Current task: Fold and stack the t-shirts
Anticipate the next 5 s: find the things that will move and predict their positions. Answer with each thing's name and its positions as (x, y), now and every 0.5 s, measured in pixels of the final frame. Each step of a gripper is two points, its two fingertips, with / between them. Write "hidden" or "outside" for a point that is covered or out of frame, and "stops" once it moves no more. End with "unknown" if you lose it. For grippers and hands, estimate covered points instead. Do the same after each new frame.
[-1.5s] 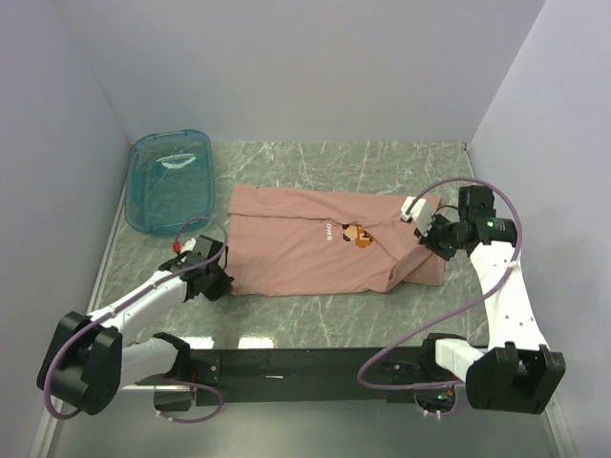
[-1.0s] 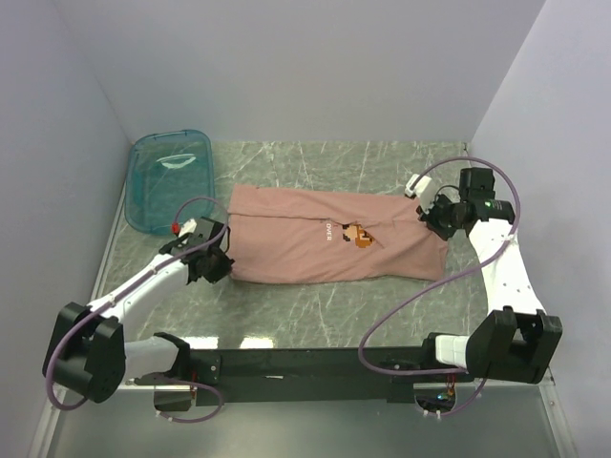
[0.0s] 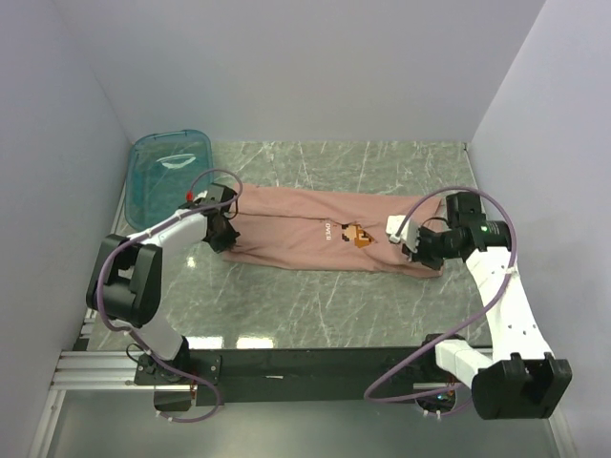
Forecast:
pink t-shirt: (334, 231) (339, 234) (344, 238) (346, 239) (346, 239) (346, 239) (346, 239) (346, 239) (346, 238) (344, 236) (342, 233)
robot's right gripper: (409, 258)/(409, 258) (392, 268)/(392, 268) (404, 318)/(404, 318) (408, 319)/(407, 314) (402, 299)/(405, 290) (392, 293)/(398, 288) (390, 289)/(397, 284) (390, 286)/(397, 281) (392, 286)/(393, 286) (399, 250)/(399, 250) (397, 240)/(397, 240)

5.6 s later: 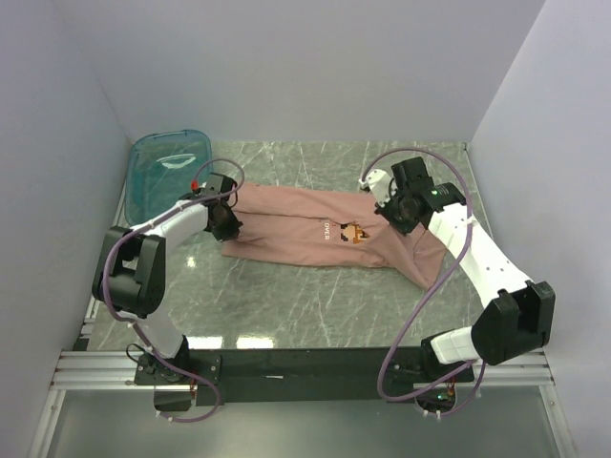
robot's left gripper: (236, 236)/(236, 236) (232, 227)/(232, 227) (231, 225)/(231, 225) (230, 225)/(230, 225) (225, 207)/(240, 197) (224, 223)/(239, 217) (216, 232)/(234, 225) (211, 234)/(230, 226) (211, 239)/(230, 231) (212, 243)/(230, 234) (211, 244)/(229, 235)
robot's right gripper: (398, 226)/(398, 226) (396, 207)/(396, 207) (390, 206)/(390, 206) (386, 201)/(386, 201) (383, 201)/(383, 201) (381, 204)/(381, 204) (361, 244)/(364, 241) (387, 235)/(394, 227) (395, 234)/(396, 222) (386, 237)/(384, 225) (384, 233)/(384, 229)

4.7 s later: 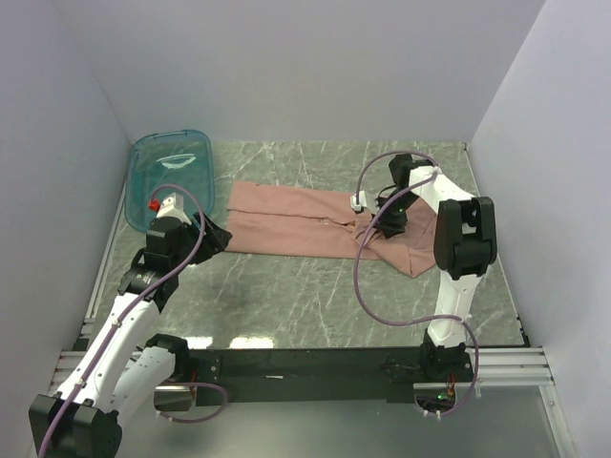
robot's left gripper: (211, 243)/(230, 234) (211, 245)/(229, 236) (211, 247)/(229, 238) (212, 246)/(229, 237) (212, 247)/(230, 238) (212, 247)/(230, 238) (212, 247)/(230, 238) (212, 247)/(230, 238) (212, 247)/(230, 238) (212, 247)/(230, 238) (224, 258)/(240, 247)
robot's right gripper: (386, 238)/(384, 226) (384, 231)/(384, 231) (392, 221)/(392, 221) (389, 226)/(389, 226) (390, 228)/(390, 228) (394, 216)/(394, 216) (393, 200)/(393, 200) (394, 191)/(394, 191) (393, 192)/(393, 192) (397, 189)/(404, 181) (438, 231)/(445, 230)

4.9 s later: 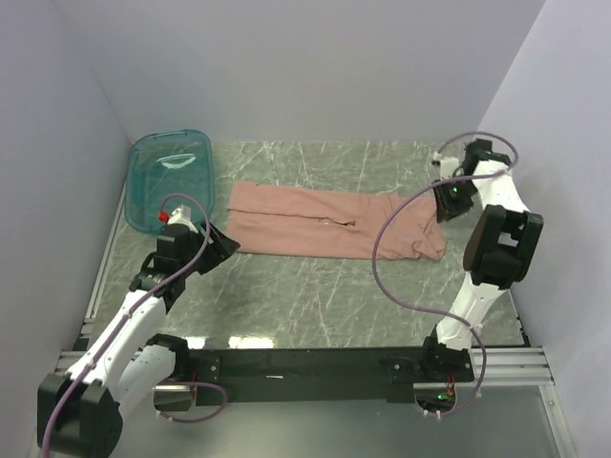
robot's left gripper: (221, 255)/(238, 244) (232, 262)/(244, 252) (229, 254)/(239, 245) (230, 253)/(234, 249) (232, 251)/(232, 251) (229, 247)/(229, 247) (227, 248)/(227, 248) (217, 245)/(225, 238) (211, 234)/(229, 224) (220, 216)/(239, 209) (214, 237)/(233, 229)
robot's right gripper: (437, 221)/(443, 220) (430, 251)/(435, 250) (430, 250)/(435, 249) (430, 248)/(436, 248) (433, 252)/(433, 252) (445, 258)/(445, 258) (450, 261)/(450, 261) (456, 257)/(460, 257) (438, 244)/(442, 244) (427, 226)/(432, 225) (414, 205)/(422, 201)

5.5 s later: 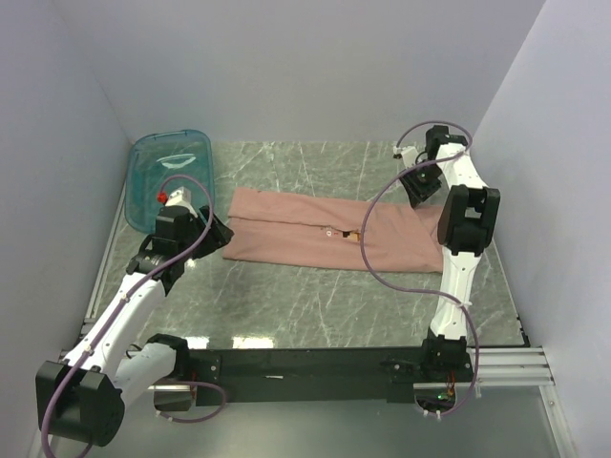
pink t-shirt: (337, 233) (337, 233) (337, 233) (344, 225) (350, 215) (351, 212) (351, 212) (351, 212) (351, 213) (351, 232) (353, 250)
robot's left gripper: (213, 241)/(231, 232) (212, 242)/(231, 233) (212, 242)/(231, 233) (213, 243)/(231, 233) (214, 246)/(232, 237) (203, 238)/(224, 227) (183, 235)/(211, 220) (173, 244)/(201, 227) (172, 247)/(200, 230) (189, 239)/(215, 225) (248, 224)/(269, 216)
robot's right gripper: (412, 207)/(420, 201) (412, 208)/(420, 203) (417, 209)/(418, 208) (420, 198)/(420, 198) (412, 158)/(421, 149) (378, 182)/(385, 165) (293, 269)/(291, 250) (279, 265)/(278, 253) (275, 256)/(275, 256) (301, 302)/(301, 302) (343, 324)/(338, 314)

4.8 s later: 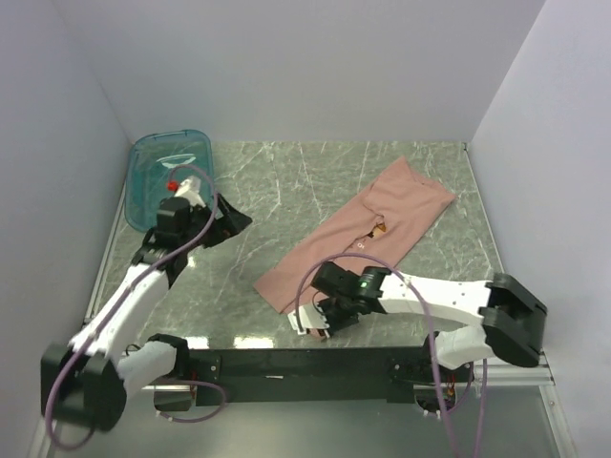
pink t-shirt: (353, 249) (352, 252) (352, 252) (351, 251) (335, 249) (305, 246) stops
robot's left gripper: (228, 230)/(250, 220) (296, 208)/(315, 205) (328, 207)/(344, 206) (346, 216)/(347, 216) (319, 210)/(319, 210) (279, 218)/(282, 217) (220, 169)/(250, 158) (189, 244)/(216, 230) (201, 269)/(224, 249) (206, 291)/(226, 265) (217, 312)/(234, 286)
robot's right gripper: (334, 325)/(332, 320) (374, 247)/(380, 236) (404, 235)/(414, 230) (405, 233)/(415, 230) (406, 233)/(416, 230) (400, 236)/(409, 234) (366, 215)/(371, 214) (342, 247)/(347, 227) (328, 293)/(327, 261) (316, 307)/(315, 275) (316, 313)/(313, 280)

